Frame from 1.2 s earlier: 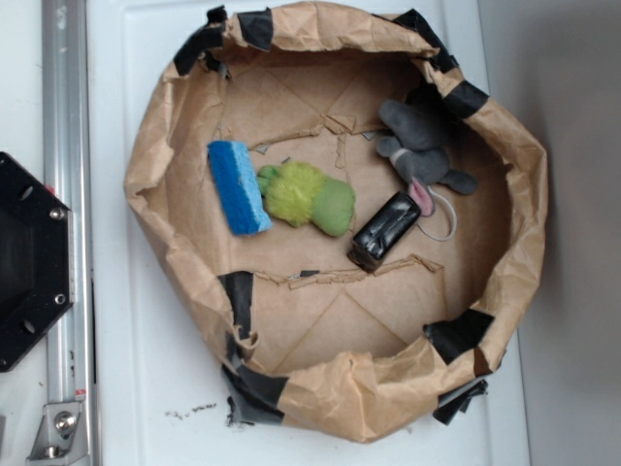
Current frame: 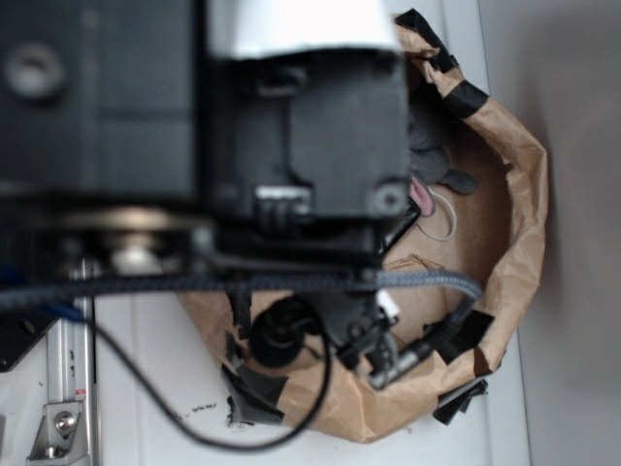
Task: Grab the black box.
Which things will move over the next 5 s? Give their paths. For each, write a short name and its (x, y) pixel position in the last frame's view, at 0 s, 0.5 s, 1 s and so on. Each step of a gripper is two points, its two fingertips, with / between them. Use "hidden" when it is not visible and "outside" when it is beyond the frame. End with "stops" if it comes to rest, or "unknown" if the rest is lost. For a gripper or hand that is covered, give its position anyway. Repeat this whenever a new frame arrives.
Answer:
green plush toy: hidden (307, 197) (307, 197) (307, 197) (306, 200) (305, 207) (298, 212) (287, 215) (278, 211) (271, 201) (272, 195)
blue sponge: hidden (239, 187) (239, 187) (239, 187) (238, 189) (235, 192) (232, 194) (228, 193) (228, 193) hidden (211, 193)
black robot gripper: (277, 228)/(354, 209) (321, 192)/(381, 163) (338, 186)/(390, 151) (343, 189)/(394, 153) (355, 200)/(406, 174) (349, 210)/(403, 213) (341, 220)/(398, 234) (335, 228)/(387, 230) (334, 224)/(373, 228) (316, 200)/(357, 198) (305, 180)/(346, 170)

